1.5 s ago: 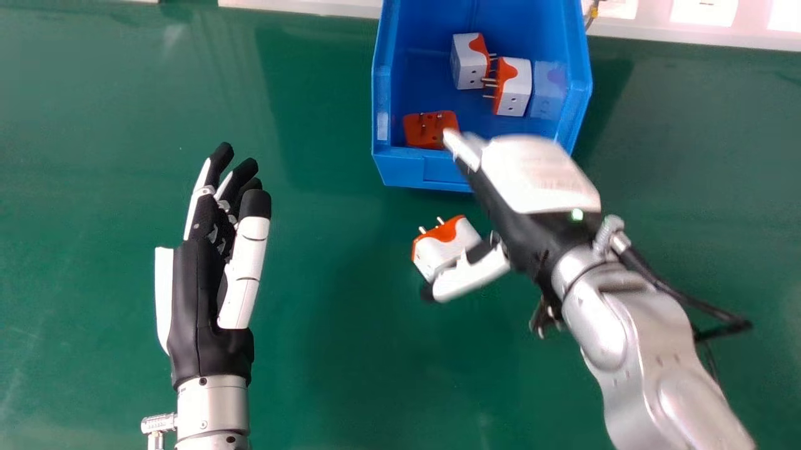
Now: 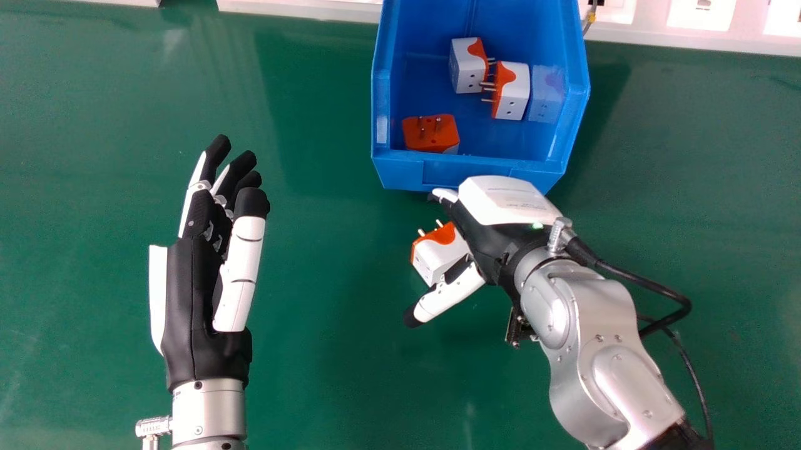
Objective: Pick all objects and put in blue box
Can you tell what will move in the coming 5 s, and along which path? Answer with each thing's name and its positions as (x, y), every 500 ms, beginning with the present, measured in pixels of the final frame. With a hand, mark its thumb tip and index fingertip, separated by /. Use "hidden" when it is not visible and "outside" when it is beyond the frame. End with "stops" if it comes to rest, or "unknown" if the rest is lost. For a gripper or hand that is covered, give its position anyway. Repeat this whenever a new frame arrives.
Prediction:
white and orange plug adapter: (447, 250) (447, 250) (447, 250) (447, 250) (448, 262) (445, 274) (442, 279) (442, 280) (445, 280) stops
right robot hand: (409, 319)/(431, 198) (399, 313)/(407, 193) (389, 306)/(384, 188) (396, 304)/(384, 206) (418, 294)/(408, 216) (432, 311)/(416, 242) (419, 302)/(411, 238) (410, 280)/(403, 218) (419, 278)/(413, 223) (431, 281)/(428, 234) (438, 283)/(435, 235)

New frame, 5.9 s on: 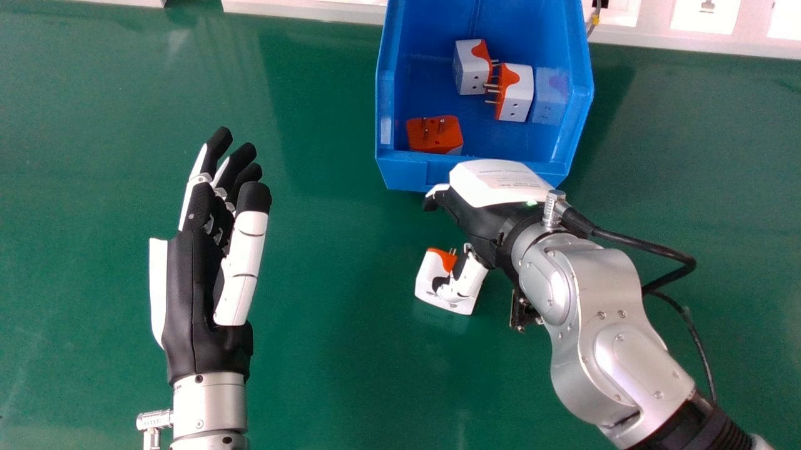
white and orange plug adapter: (451, 281) (447, 299) (444, 317) (442, 331) (442, 337) stops
right robot hand: (437, 286)/(427, 207) (440, 307)/(429, 213) (443, 329)/(432, 218) (442, 343)/(430, 223) (436, 344)/(423, 220) (433, 339)/(421, 202) (438, 375)/(416, 245) (442, 386)/(408, 262) (442, 383)/(407, 269) (437, 381)/(407, 284) (433, 379)/(408, 298)

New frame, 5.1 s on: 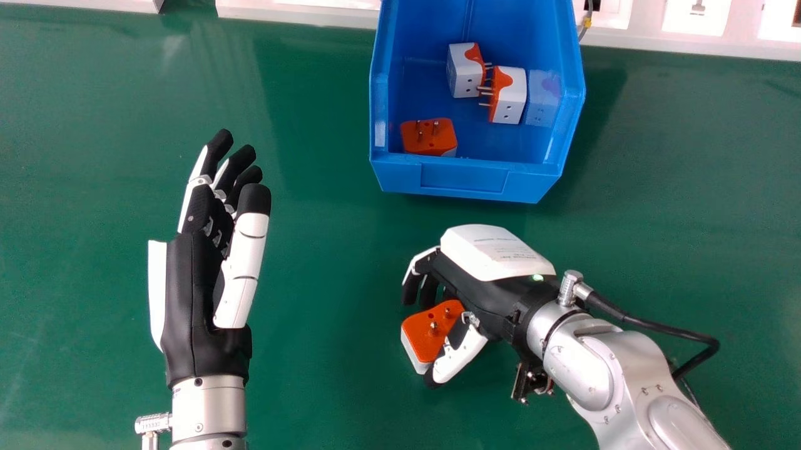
white and orange plug adapter: (438, 336) (437, 341) (436, 346) (433, 297) (478, 89) hidden hidden (493, 31) (493, 65) (493, 123) (492, 140)
left robot hand: (255, 189)/(225, 134) (257, 187)/(227, 133) (259, 185)/(229, 131) (259, 186)/(230, 131) (254, 183)/(224, 127) (255, 176)/(225, 122) (256, 173)/(226, 120) (257, 171)/(227, 117) (257, 172)/(225, 117) (260, 180)/(229, 126) (262, 183)/(233, 128)
right robot hand: (432, 379)/(408, 301) (428, 380)/(407, 309) (425, 381)/(406, 317) (419, 333)/(403, 265) (451, 131)/(447, 39) (461, 6)/(461, 0) (472, 45)/(468, 6) (482, 70)/(473, 3) (454, 64)/(448, 0) (442, 90)/(518, 0) (454, 223)/(527, 100)

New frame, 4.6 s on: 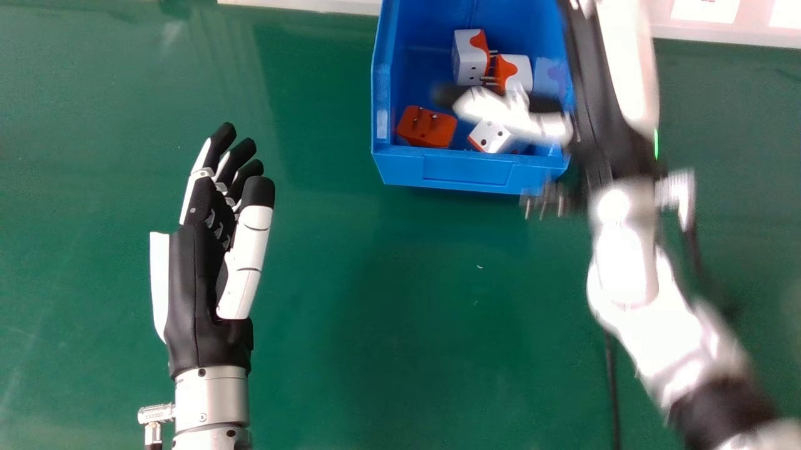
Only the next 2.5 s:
right robot hand: (439, 95)/(532, 0) (458, 255)/(526, 125) (482, 245)/(521, 121) (485, 244)/(520, 123) (489, 242)/(520, 124) (492, 241)/(519, 125)

